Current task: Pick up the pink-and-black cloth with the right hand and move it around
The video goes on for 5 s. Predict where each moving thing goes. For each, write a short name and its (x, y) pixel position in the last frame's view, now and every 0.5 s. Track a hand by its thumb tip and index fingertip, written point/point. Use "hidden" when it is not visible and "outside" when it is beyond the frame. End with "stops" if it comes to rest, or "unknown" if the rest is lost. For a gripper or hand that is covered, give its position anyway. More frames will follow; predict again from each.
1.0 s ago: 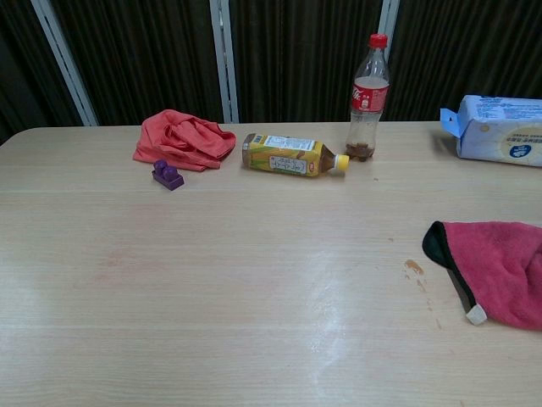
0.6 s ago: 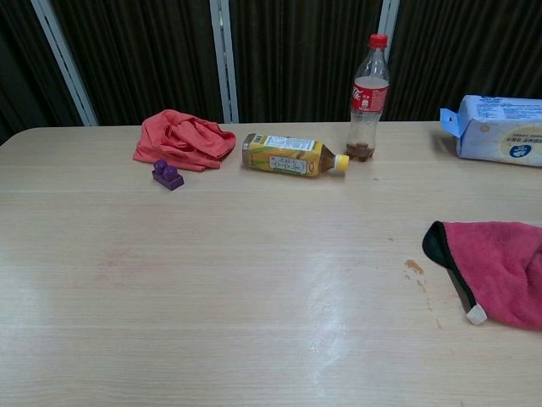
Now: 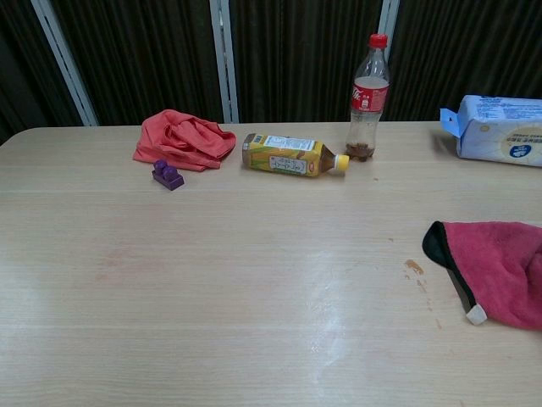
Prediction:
pink-and-black cloth: (498, 271) (498, 271) (498, 271) (496, 263) (495, 254) (491, 256) (404, 284) (384, 297) (485, 248) (522, 224) (438, 232)
right robot hand: outside (538, 319)/(493, 205) (515, 315)/(478, 214) (497, 293)/(469, 208) (500, 266)/(481, 229) (491, 259)/(479, 232) (401, 287)/(385, 258) (382, 297)/(365, 267) (468, 248)/(456, 221) outside (417, 232)/(399, 203)

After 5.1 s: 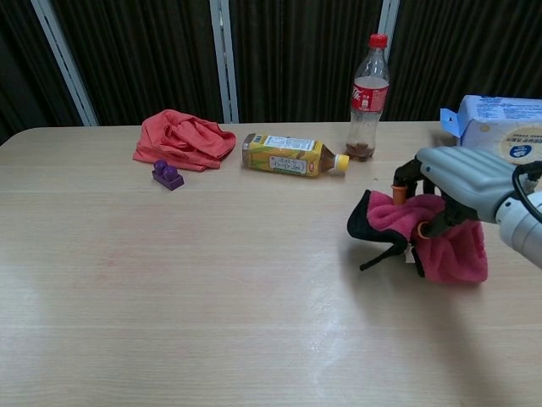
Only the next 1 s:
pink-and-black cloth: (422, 233) (434, 214) (444, 233)
right robot hand: (417, 232)/(399, 203) (437, 204)/(412, 173) (495, 209)/(448, 132)

